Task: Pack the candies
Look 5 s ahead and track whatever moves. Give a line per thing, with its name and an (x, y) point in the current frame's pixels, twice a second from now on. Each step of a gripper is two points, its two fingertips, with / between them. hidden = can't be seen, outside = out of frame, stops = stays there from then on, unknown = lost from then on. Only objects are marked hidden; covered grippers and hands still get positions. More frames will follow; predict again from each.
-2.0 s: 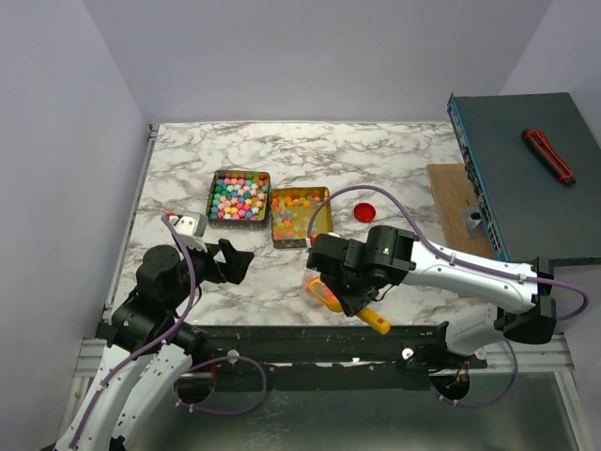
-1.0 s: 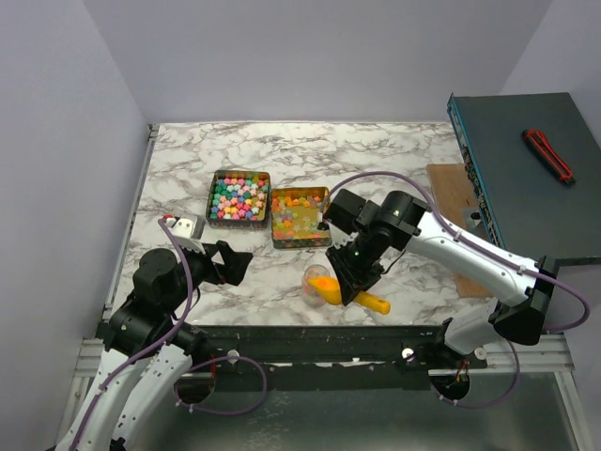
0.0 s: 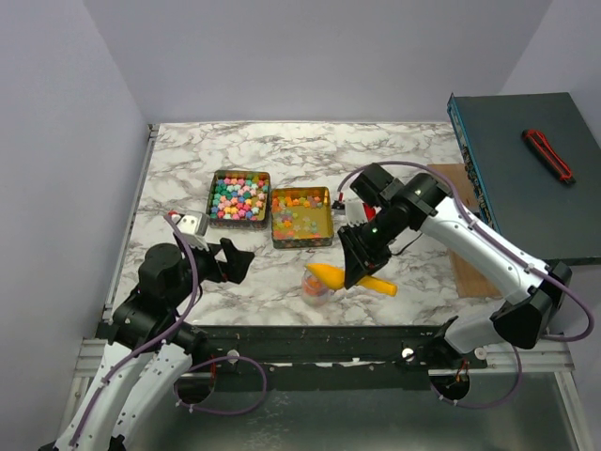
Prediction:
orange plastic scoop: (347, 280) (345, 261) (343, 242) (344, 232) (351, 237) (354, 241) (354, 241) stops
tin of opaque star candies: (239, 199) (239, 199) (239, 199) (239, 199) (239, 199) (239, 199) (239, 199) (240, 196) (244, 208) (258, 215) (278, 213)
tin of translucent orange candies: (301, 217) (301, 217) (301, 217) (301, 217) (301, 217) (301, 217) (301, 217) (302, 217) (307, 216) (320, 213) (338, 207)
robot's left gripper: (222, 246)/(253, 253) (223, 247)/(254, 251) (217, 231)/(251, 231) (203, 212)/(234, 207) (197, 207)/(219, 202) (195, 200)/(211, 195) (204, 203)/(212, 201) (211, 202)/(211, 202) (216, 218)/(216, 218) (229, 232)/(229, 232) (250, 226)/(250, 226)
robot's right gripper: (348, 285)/(353, 284) (339, 263)/(344, 260) (337, 241)/(341, 238) (346, 245)/(351, 242) (352, 247)/(357, 243) (356, 252)/(360, 249) (355, 253)/(360, 249) stops

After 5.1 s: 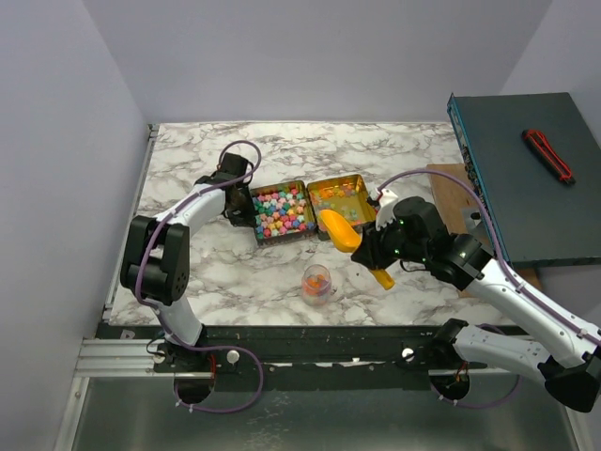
tin of opaque star candies: (283, 212) (287, 212) (291, 214) (291, 217) (290, 217) (290, 211) (288, 214) (283, 215) (285, 225) (289, 225) (293, 227)
robot's left gripper: (255, 224)/(255, 224) (263, 223)/(263, 223) (267, 234)/(267, 234) (268, 236)/(268, 236) (265, 236)/(265, 236) (268, 235)/(268, 235) (269, 237)/(269, 237) (258, 233)/(258, 233) (257, 241)/(257, 241) (262, 240)/(262, 240) (264, 237)/(267, 235)

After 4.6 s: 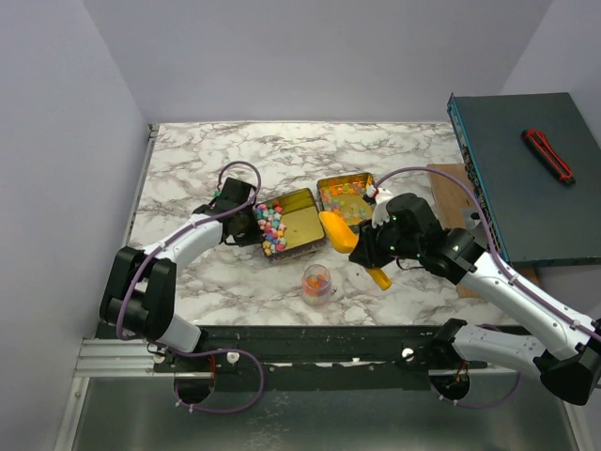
orange plastic scoop: (350, 246) (350, 247) (344, 249) (334, 252) (315, 264) (306, 268) (303, 268) (305, 267) (306, 260) (306, 253) (309, 237)
robot's left gripper: (263, 239)/(263, 239) (262, 234)/(268, 232) (255, 221)/(267, 216) (263, 223)/(277, 219) (268, 235)/(281, 233) (265, 251)/(276, 251) (273, 257)/(273, 257) (277, 255)/(277, 255) (278, 254)/(278, 254) (275, 254)/(283, 253) (248, 236)/(270, 232)
robot's right gripper: (352, 257)/(357, 254) (352, 258)/(357, 255) (349, 256)/(354, 252) (341, 261)/(344, 255) (320, 275)/(322, 268) (311, 275)/(313, 268) (312, 273)/(314, 266) (315, 272)/(318, 261) (315, 271)/(317, 263) (314, 269)/(316, 262) (316, 245)/(320, 238)

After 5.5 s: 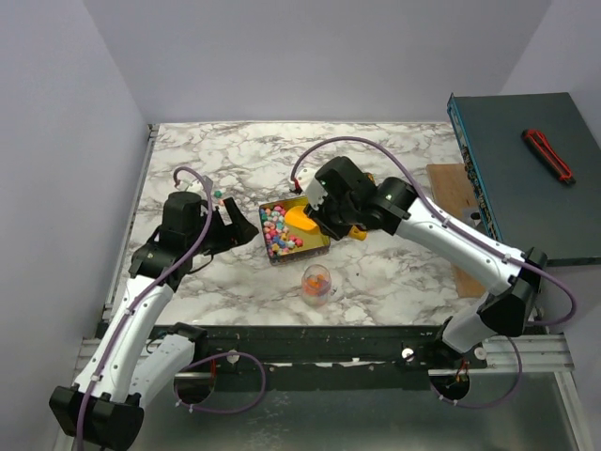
orange plastic scoop: (321, 223) (325, 229) (316, 228) (315, 230) (310, 228) (306, 231) (305, 234) (306, 236) (310, 234) (310, 226) (314, 223)
robot's left gripper: (231, 237)/(256, 229) (237, 239)/(255, 228) (243, 236)/(256, 226) (251, 241)/(260, 232) (255, 237)/(262, 231) (258, 233)/(264, 229) (259, 232)/(264, 228) (259, 233)/(265, 229) (261, 234)/(268, 229) (258, 221)/(269, 215) (250, 216)/(264, 211)
robot's right gripper: (324, 230)/(327, 224) (325, 237)/(329, 232) (316, 234)/(319, 229) (319, 237)/(321, 232) (312, 234)/(315, 230) (306, 236)/(308, 231) (303, 238)/(306, 233) (307, 238)/(310, 234) (312, 240)/(315, 236) (313, 234)/(317, 229) (323, 227)/(327, 222)

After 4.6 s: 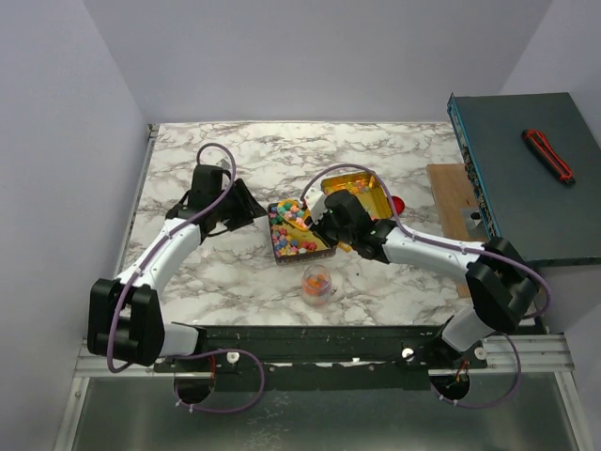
orange plastic scoop: (310, 224) (316, 223) (327, 241) (340, 267) (351, 293) (349, 301) (347, 304) (347, 300) (347, 294) (343, 270) (339, 241)
robot's left gripper: (254, 219)/(266, 212) (250, 219)/(264, 214) (247, 234)/(261, 232) (243, 239)/(258, 239) (242, 238)/(258, 238) (242, 238)/(257, 238) (244, 239)/(259, 240) (247, 242)/(263, 243) (247, 242)/(263, 244) (248, 244)/(264, 245) (252, 248)/(268, 247)
robot's right gripper: (315, 231)/(318, 227) (324, 229)/(328, 224) (330, 249)/(334, 244) (346, 276)/(350, 271) (358, 302)/(363, 296) (354, 307)/(359, 302) (352, 312)/(357, 307) (351, 307)/(356, 303) (348, 300)/(353, 298) (347, 279)/(353, 276) (348, 242)/(353, 237)

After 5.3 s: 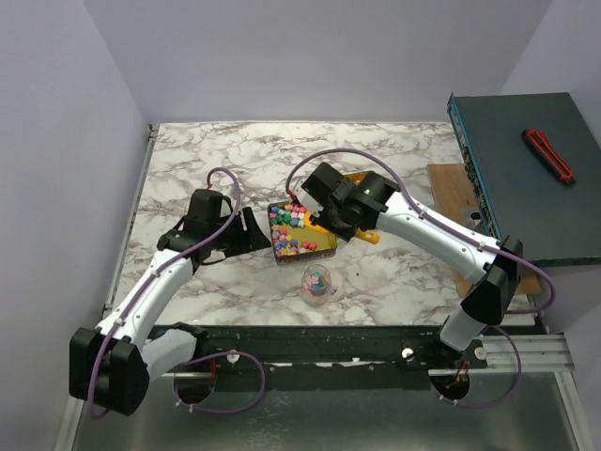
orange plastic scoop: (336, 227) (319, 231) (318, 233) (317, 236) (315, 240) (311, 245) (307, 246) stops
robot's left gripper: (254, 247)/(270, 243) (260, 246)/(274, 238) (264, 247)/(276, 238) (267, 250)/(279, 240) (270, 250)/(280, 240) (270, 249)/(280, 239) (269, 250)/(279, 240) (268, 251)/(278, 241) (268, 251)/(277, 242) (267, 251)/(277, 242) (267, 245)/(277, 236)
robot's right gripper: (342, 232)/(345, 226) (341, 231)/(341, 225) (333, 217)/(332, 211) (335, 224)/(334, 219) (330, 230)/(328, 225) (323, 238)/(321, 233) (317, 246)/(314, 241) (312, 251)/(310, 245) (311, 255)/(311, 249) (311, 255)/(311, 250) (316, 257)/(317, 252)

